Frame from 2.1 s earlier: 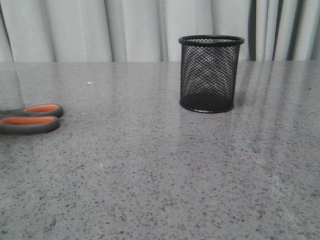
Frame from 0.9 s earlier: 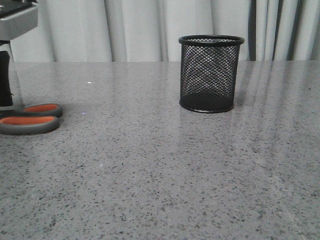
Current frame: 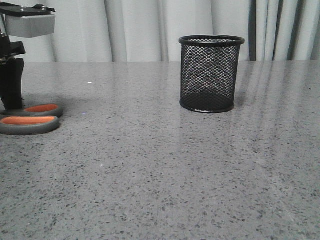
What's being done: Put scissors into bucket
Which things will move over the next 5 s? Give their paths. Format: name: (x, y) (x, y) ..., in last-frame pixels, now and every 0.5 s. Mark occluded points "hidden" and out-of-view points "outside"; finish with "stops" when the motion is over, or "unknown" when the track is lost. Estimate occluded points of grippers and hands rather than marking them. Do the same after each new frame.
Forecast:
grey and orange scissors: (29, 120) hidden hidden hidden hidden hidden hidden hidden hidden hidden (227, 17)

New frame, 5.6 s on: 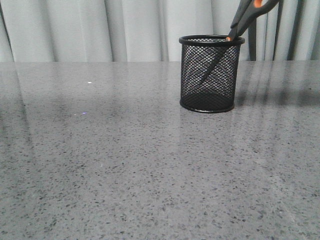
grey and orange scissors: (239, 28) (234, 36) (233, 38) (233, 39) stops

